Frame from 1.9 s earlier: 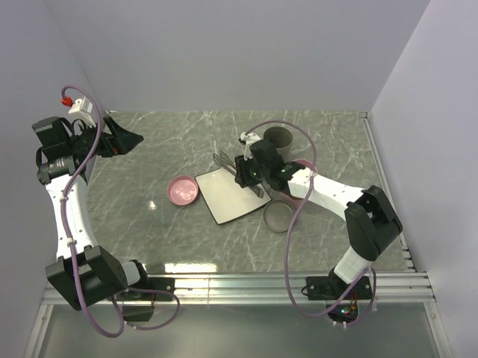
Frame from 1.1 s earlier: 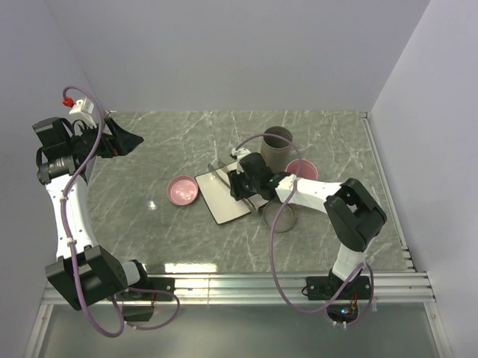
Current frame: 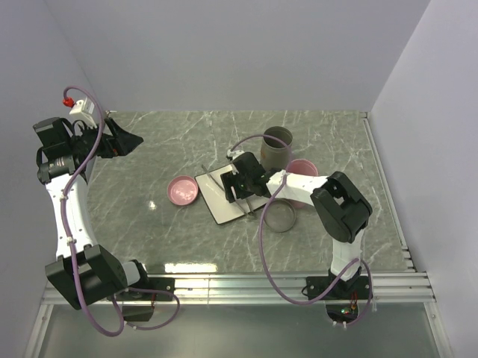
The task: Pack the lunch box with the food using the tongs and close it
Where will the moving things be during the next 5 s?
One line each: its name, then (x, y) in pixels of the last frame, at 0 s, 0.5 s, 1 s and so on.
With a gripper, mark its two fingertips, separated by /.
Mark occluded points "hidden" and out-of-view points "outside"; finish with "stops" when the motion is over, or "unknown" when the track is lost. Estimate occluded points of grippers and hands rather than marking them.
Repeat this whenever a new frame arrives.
pink lid with brown strap: (182, 190) (182, 190) (182, 190) (182, 190) (182, 190) (182, 190) (182, 190) (183, 190) (184, 186) (199, 147) (200, 126)
robot's left gripper: (123, 140)/(142, 138) (123, 140)/(142, 139) (123, 141)/(142, 139) (126, 153)/(145, 155) (142, 171)/(159, 183) (165, 195)/(169, 212) (173, 194)/(173, 210) (176, 199)/(175, 207) (176, 208)/(176, 209) (205, 166)/(205, 166) (205, 144)/(205, 145)
robot's right gripper: (227, 198)/(243, 191) (225, 198)/(245, 190) (225, 188)/(246, 180) (241, 160)/(263, 149) (277, 191)/(293, 170) (280, 198)/(295, 178) (282, 195)/(298, 177) (282, 193)/(299, 177) (286, 175)/(304, 164) (282, 149)/(300, 141) (268, 128)/(273, 139)

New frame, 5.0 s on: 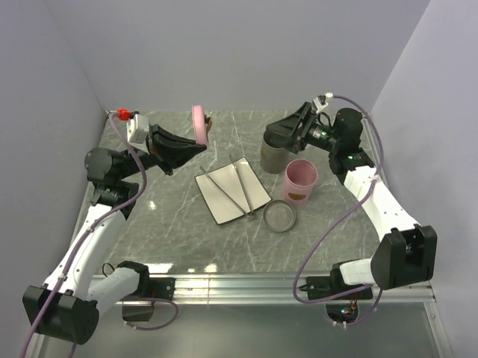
pink lid with brown strap: (200, 125) (206, 121) (210, 121) (210, 121) (216, 122) (246, 123) (287, 138) (304, 162) (306, 169) (303, 172) (302, 172)
robot's left gripper: (205, 144)/(205, 144) (211, 139)/(211, 140) (215, 142)/(215, 142) (218, 143)/(218, 143) (218, 141)/(219, 146) (207, 125)/(219, 147) (190, 136)/(210, 145) (188, 141)/(209, 149) stops
robot's right gripper: (267, 127)/(270, 138) (227, 115)/(227, 129) (219, 116)/(219, 128) (216, 120)/(216, 126) (218, 120)/(218, 121) (249, 117)/(249, 118) (291, 136)/(291, 136) (307, 161)/(307, 161) (307, 164)/(307, 164) (303, 168)/(303, 168) (303, 168)/(303, 168)

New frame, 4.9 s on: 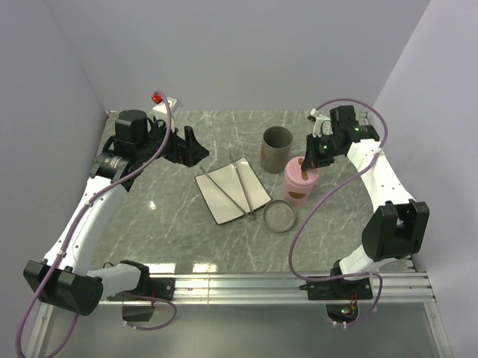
grey lid with brown strap: (279, 216) (279, 216) (279, 216) (279, 216) (279, 216) (279, 216) (280, 215) (277, 206) (267, 175) (253, 137) (263, 121)
robot's left gripper: (188, 143)/(208, 151) (188, 141)/(208, 150) (187, 141)/(208, 150) (194, 142)/(211, 154) (202, 151)/(215, 161) (199, 150)/(212, 158) (199, 149)/(212, 157) (199, 149)/(211, 158) (199, 146)/(208, 158) (194, 129)/(202, 150) (205, 112)/(209, 125)
robot's right gripper: (303, 168)/(303, 168) (301, 169)/(304, 169) (301, 165)/(314, 163) (310, 172)/(329, 153) (290, 230)/(291, 205) (288, 237)/(283, 217) (286, 230)/(283, 221) (279, 230)/(279, 230) (262, 193)/(262, 193) (252, 140)/(252, 140) (274, 110)/(274, 110)

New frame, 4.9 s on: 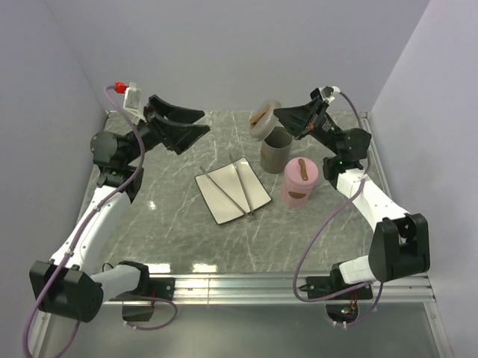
grey lid with brown strap: (264, 120) (256, 124) (254, 126) (253, 128) (254, 129) (256, 122) (258, 112) (274, 128) (278, 137) stops
robot's left gripper: (203, 112)/(208, 125) (227, 114)/(231, 126) (239, 117)/(243, 127) (242, 120)/(245, 127) (246, 126)/(246, 126) (246, 117)/(246, 117) (256, 108)/(256, 109) (276, 126)/(276, 126) (278, 133)/(278, 134) (277, 134)/(279, 136) (277, 133)/(282, 138)
robot's right gripper: (274, 110)/(274, 110) (266, 113)/(266, 113) (264, 115)/(264, 115) (262, 116)/(262, 116) (261, 117)/(261, 117) (276, 109)/(269, 127) (306, 105)/(317, 116) (323, 120)/(348, 122) (331, 122)/(358, 122) (329, 126)/(355, 126) (325, 129)/(350, 129)

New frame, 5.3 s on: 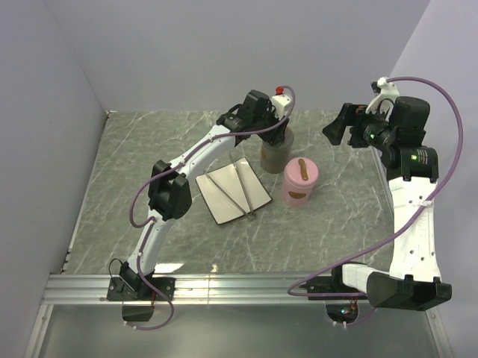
robot's left gripper: (276, 132)/(284, 139) (277, 132)/(285, 139) (276, 129)/(284, 136) (273, 133)/(280, 139) (274, 136)/(276, 139) (274, 136)/(276, 137) (276, 133)/(278, 134) (277, 132)/(279, 134) (276, 131)/(278, 133) (272, 133)/(274, 135) (275, 135)/(276, 137)
robot's right gripper: (325, 129)/(349, 129) (324, 129)/(349, 129) (324, 129)/(348, 129) (323, 131)/(347, 131) (322, 133)/(346, 133) (322, 135)/(346, 135) (322, 137)/(345, 137) stops

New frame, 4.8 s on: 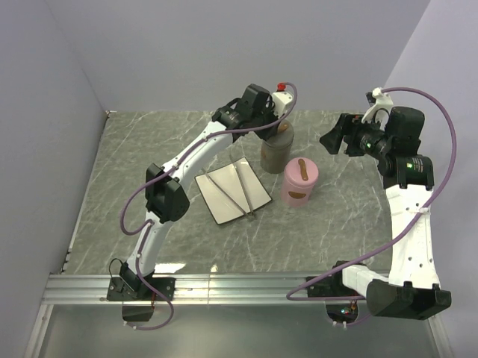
robot's left gripper: (275, 132)/(276, 134) (276, 136)/(277, 138) (277, 134)/(280, 137) (277, 131)/(284, 138) (272, 111)/(281, 119) (251, 105)/(262, 113) (250, 112)/(261, 120) (250, 114)/(261, 121) (248, 114)/(258, 122) (246, 117)/(256, 125) (221, 110)/(234, 114)
robot's right gripper: (321, 138)/(344, 138) (321, 140)/(343, 140) (319, 139)/(339, 139) (316, 135)/(327, 136) (307, 130)/(320, 133) (293, 129)/(305, 132) (289, 129)/(300, 132) (290, 130)/(297, 132) (292, 131)/(299, 132) (296, 131)/(304, 132) (290, 115)/(303, 115)

